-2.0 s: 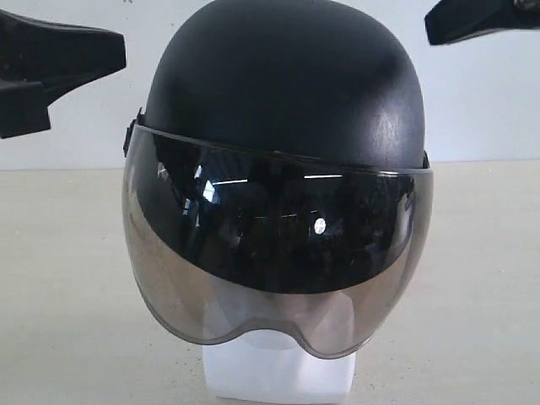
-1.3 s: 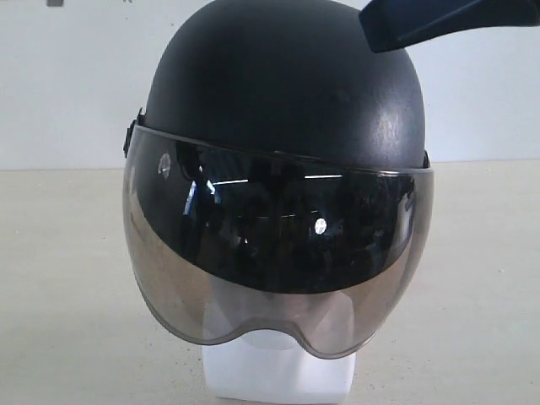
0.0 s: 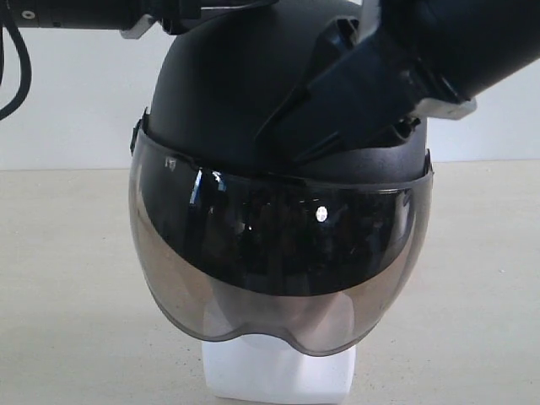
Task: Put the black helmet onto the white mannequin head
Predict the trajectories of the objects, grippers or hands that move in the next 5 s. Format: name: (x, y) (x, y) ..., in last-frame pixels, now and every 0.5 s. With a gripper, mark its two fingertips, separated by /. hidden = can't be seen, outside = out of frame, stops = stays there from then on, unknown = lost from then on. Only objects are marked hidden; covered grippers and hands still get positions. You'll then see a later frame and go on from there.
left gripper: (277, 0)/(274, 3) (272, 0)/(268, 2) (269, 0)/(266, 2) outside outside outside (134, 92)/(135, 106) (132, 113)/(132, 128) (120, 105)/(121, 120) (47, 32)/(51, 49) outside
right gripper: (256, 139)/(270, 161) (256, 185)/(270, 208) (276, 213)/(288, 237) outside outside outside (415, 55)/(421, 77) (405, 50)/(411, 75) (401, 30)/(406, 59) outside outside

